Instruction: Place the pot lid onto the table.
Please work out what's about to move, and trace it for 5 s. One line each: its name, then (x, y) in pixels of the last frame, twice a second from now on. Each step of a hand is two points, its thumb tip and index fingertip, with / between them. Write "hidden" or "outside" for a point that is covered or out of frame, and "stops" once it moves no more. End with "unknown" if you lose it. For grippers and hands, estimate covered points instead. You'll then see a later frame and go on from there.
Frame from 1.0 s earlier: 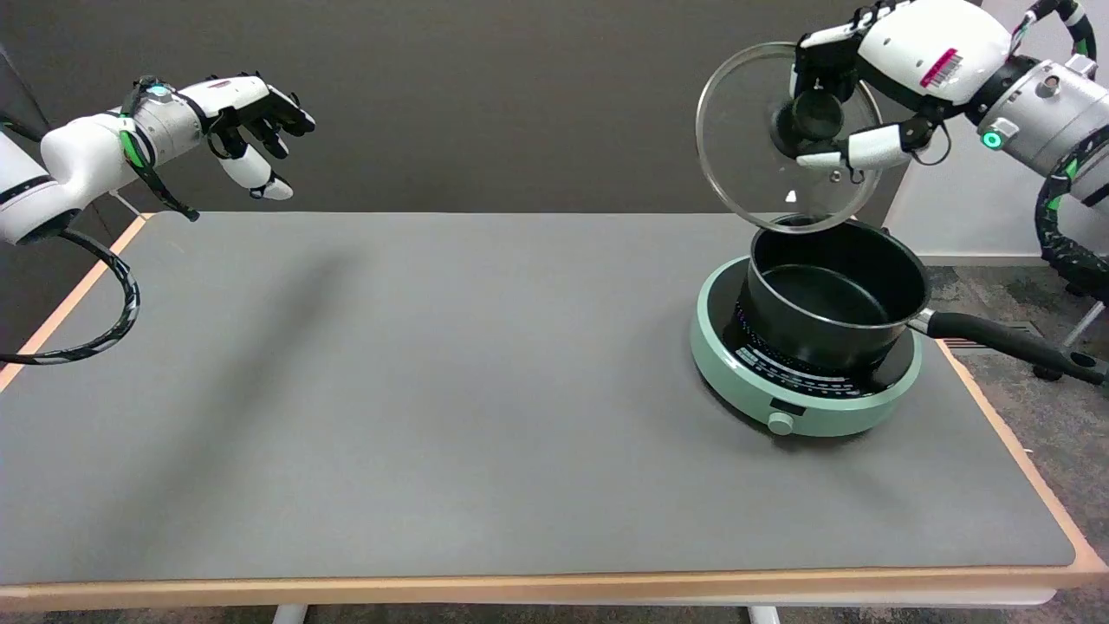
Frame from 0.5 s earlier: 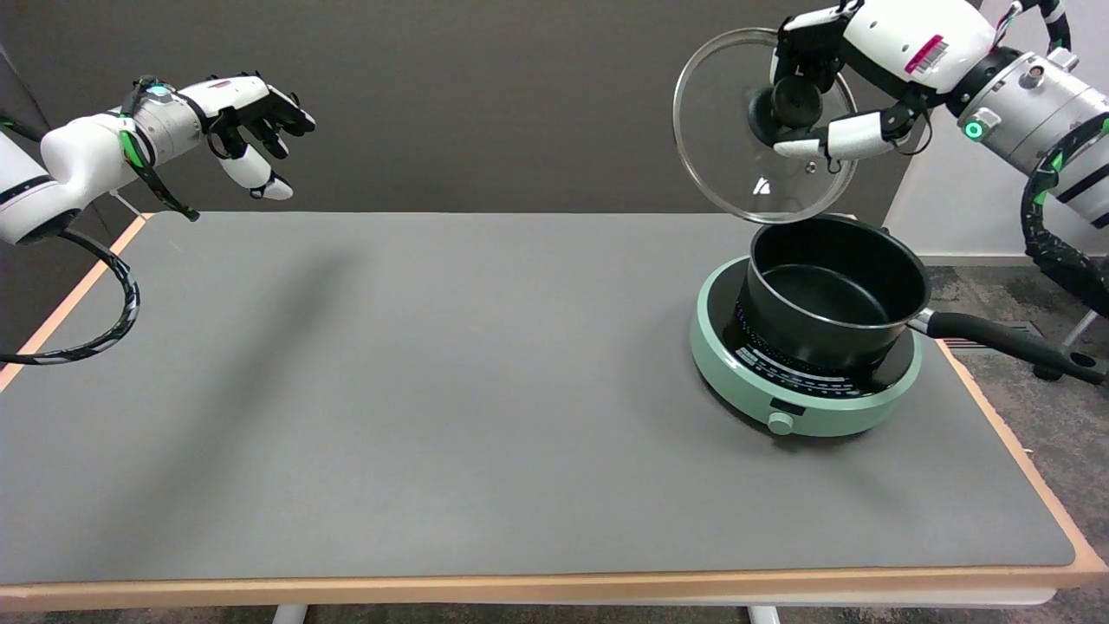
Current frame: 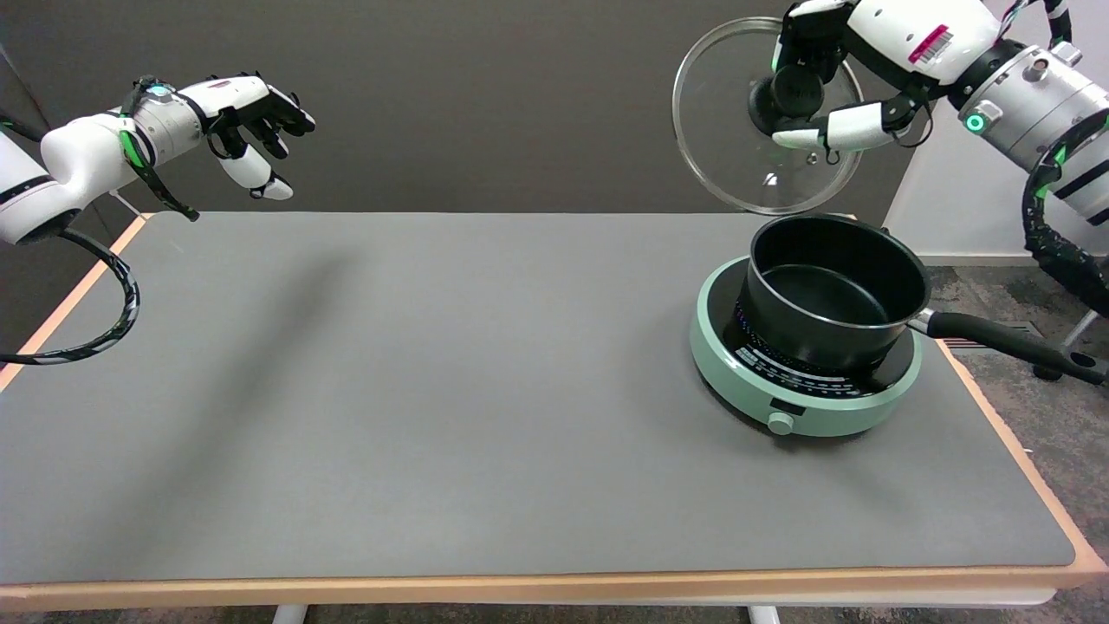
glass pot lid with black knob: (768, 116) (757, 97) (678, 110) (580, 149) (551, 211) (541, 278) (530, 345) (523, 367) (527, 380) stops
right robot hand: (776, 137)/(778, 69) (762, 118)/(764, 52) (684, 131)/(680, 69) (587, 168)/(574, 109) (558, 227)/(542, 173) (548, 289)/(530, 243) (537, 352)/(518, 312) (529, 376)/(508, 338) (532, 387)/(513, 348) (535, 374)/(501, 336) (532, 331)/(486, 264)

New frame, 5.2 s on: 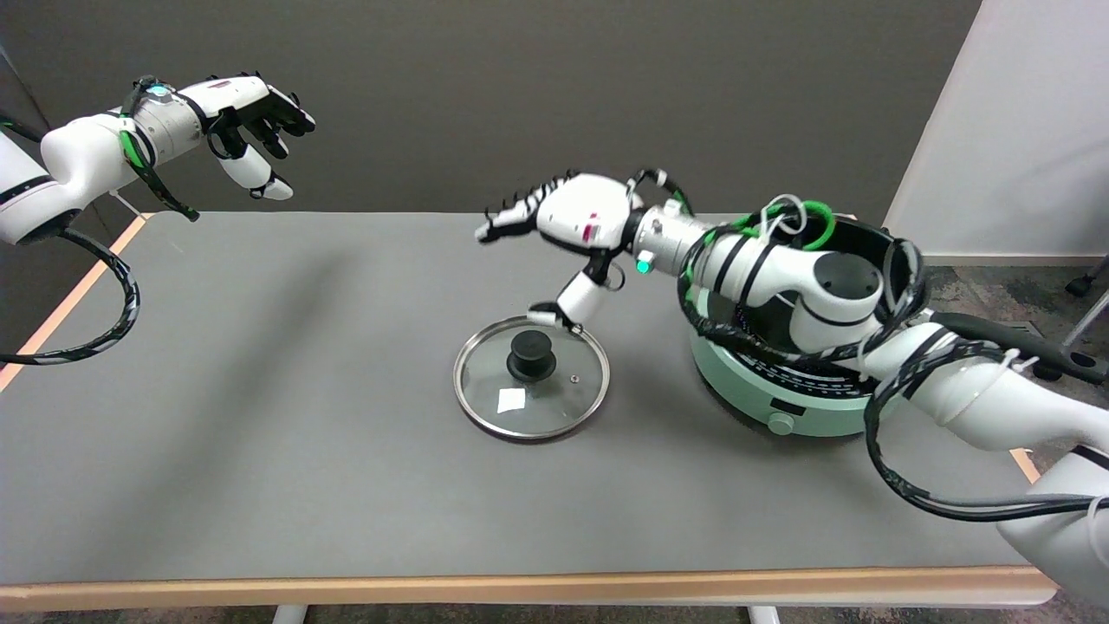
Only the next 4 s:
right robot hand: (530, 314)/(480, 236) (542, 242)/(492, 148) (565, 184)/(520, 75) (597, 160)/(559, 51) (616, 153)/(582, 42) (632, 149)/(602, 36) (647, 138)/(624, 25) (668, 117)/(654, 7) (679, 109)/(671, 2)

